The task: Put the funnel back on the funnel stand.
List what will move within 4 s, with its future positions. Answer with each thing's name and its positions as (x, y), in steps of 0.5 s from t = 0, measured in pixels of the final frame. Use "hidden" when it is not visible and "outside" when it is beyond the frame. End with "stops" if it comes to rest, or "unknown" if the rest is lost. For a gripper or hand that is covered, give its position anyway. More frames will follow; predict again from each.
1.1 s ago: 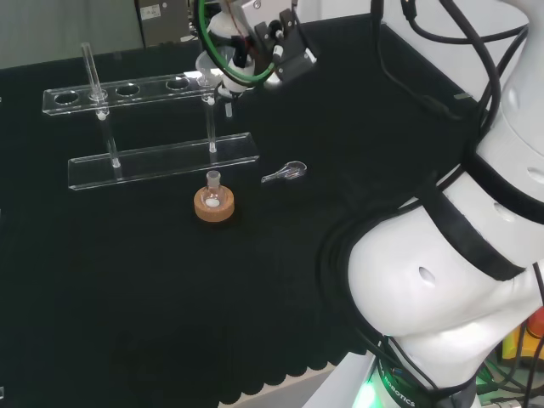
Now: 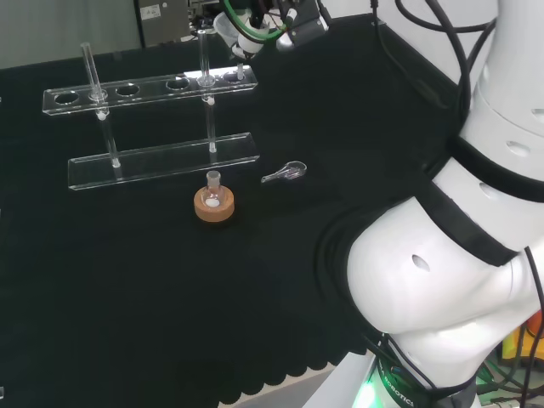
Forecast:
translucent plastic funnel: (235, 36) (232, 21) (234, 28) (236, 37) (236, 51) (237, 66) (233, 71) stops
robot's hand: (234, 35) (231, 21) (232, 29) (235, 38) (230, 46) (232, 55) (228, 47) (235, 20) (257, 21)

